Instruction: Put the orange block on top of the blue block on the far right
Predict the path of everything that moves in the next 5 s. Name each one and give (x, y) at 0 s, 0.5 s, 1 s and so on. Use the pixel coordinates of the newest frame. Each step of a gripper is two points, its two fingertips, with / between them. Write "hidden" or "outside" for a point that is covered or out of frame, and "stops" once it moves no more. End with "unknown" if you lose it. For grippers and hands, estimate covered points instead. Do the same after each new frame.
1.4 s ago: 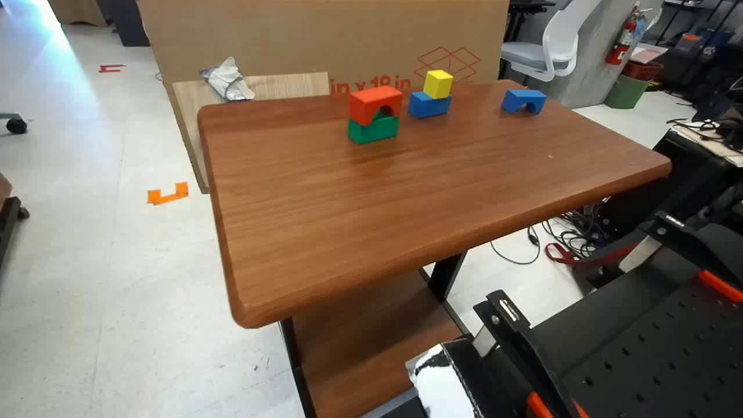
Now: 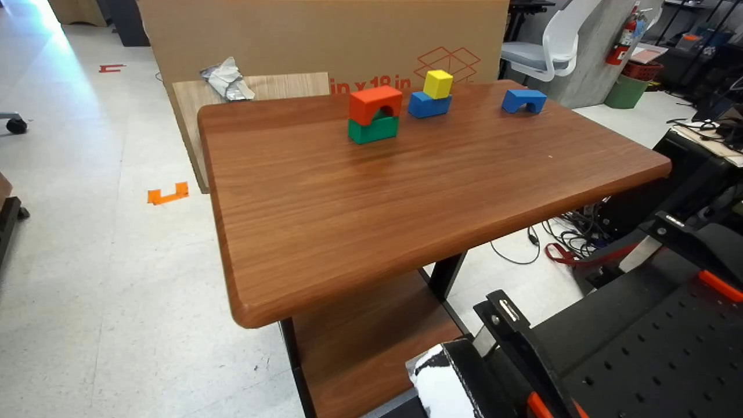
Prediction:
orange arch block: (376, 105) (376, 105) (376, 105) (376, 105) (376, 105) (376, 105) (376, 105) (376, 105) (385, 99) (403, 87) (420, 76)
black robot gripper: outside outside (597, 17)/(641, 0) (485, 73)/(537, 48) (405, 92)/(457, 71) (380, 100)/(434, 80) (363, 104)/(418, 85) (358, 109)/(414, 90) (369, 108)/(421, 89) (391, 98)/(436, 82) (412, 88)/(451, 75)

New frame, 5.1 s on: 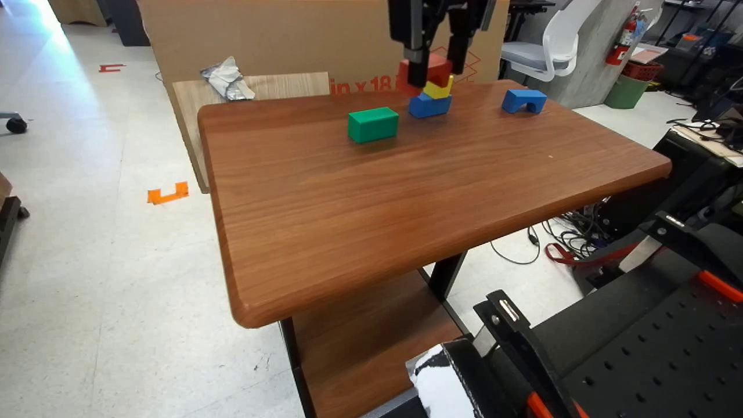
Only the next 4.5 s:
orange arch block: (425, 73) (465, 72) (506, 72) (543, 71) (541, 74) (537, 76) (533, 80) stops
black robot gripper: (418, 86)/(455, 73) (460, 82)/(494, 73) (502, 79)/(533, 72) (541, 76)/(570, 72) (536, 78)/(568, 76) (532, 80)/(564, 79) (526, 83)/(559, 82) (522, 85)/(555, 84) (521, 86)/(555, 85) (518, 75)/(562, 74)

